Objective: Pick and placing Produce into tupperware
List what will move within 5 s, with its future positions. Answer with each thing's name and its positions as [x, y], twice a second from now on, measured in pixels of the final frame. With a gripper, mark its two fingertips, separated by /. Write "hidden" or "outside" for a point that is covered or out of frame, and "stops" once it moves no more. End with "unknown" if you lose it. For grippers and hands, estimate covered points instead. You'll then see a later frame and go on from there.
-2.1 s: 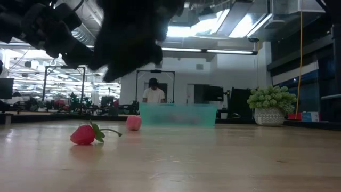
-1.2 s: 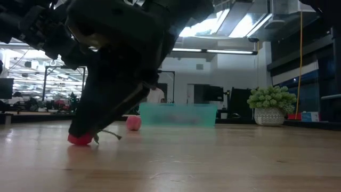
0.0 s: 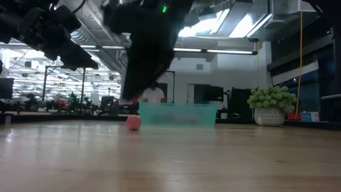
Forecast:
red strawberry with green stem: [134, 98] [164, 35] [183, 71] [191, 95] [194, 106] [194, 114] [194, 117] stops
robot's left gripper: [97, 66]/[91, 59] [97, 66]/[90, 60] [97, 66]/[90, 60] [96, 66]/[90, 60] [96, 67]/[89, 61] [96, 68]/[89, 62] stops
robot's right gripper: [123, 106]/[127, 106] [158, 38]/[160, 40] [179, 74]/[181, 74] [189, 99]/[193, 100] [187, 106]/[190, 107] [186, 114]/[190, 115] [184, 110]/[189, 112] [184, 70]/[190, 74] [189, 55]/[194, 59] [164, 58]/[171, 64] [132, 60]/[140, 70]

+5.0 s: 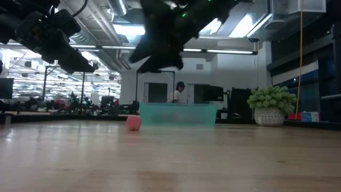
small pink peach: [134, 123] [134, 123] [134, 123] [134, 123] [133, 123] [133, 123] [131, 105] [137, 78] [154, 83] [169, 89] [176, 95]
robot's right gripper: [132, 60]/[140, 70] [117, 84]/[128, 90] [118, 115]/[129, 113] [126, 127]/[137, 124] [126, 130]/[135, 128] [125, 127]/[130, 127] [123, 109]/[129, 111] [129, 79]/[134, 82] [141, 86]/[145, 89] [167, 92]/[171, 94] [175, 102]/[180, 104]

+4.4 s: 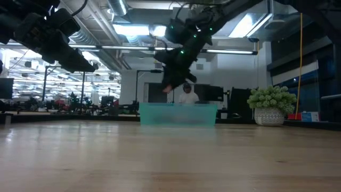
small pink peach: [167, 87] [175, 94] [182, 100] [183, 111] [180, 119] [177, 119] stops
robot's left gripper: [94, 70]/[87, 64] [94, 70]/[88, 64] [95, 70]/[88, 64] [95, 70]/[88, 64] [95, 70]/[88, 64] [94, 70]/[88, 64] [95, 69]/[88, 62] [95, 61]/[89, 53] [93, 43]/[85, 34] [83, 36]/[74, 26] [85, 42]/[77, 32]
robot's right gripper: [160, 89]/[164, 91] [175, 102]/[179, 103] [178, 105]/[182, 107] [177, 105]/[183, 108] [172, 99]/[182, 103] [166, 86]/[175, 91] [163, 72]/[170, 78] [181, 42]/[184, 53] [224, 19]/[220, 33] [262, 19]/[252, 34] [275, 30]/[263, 44]

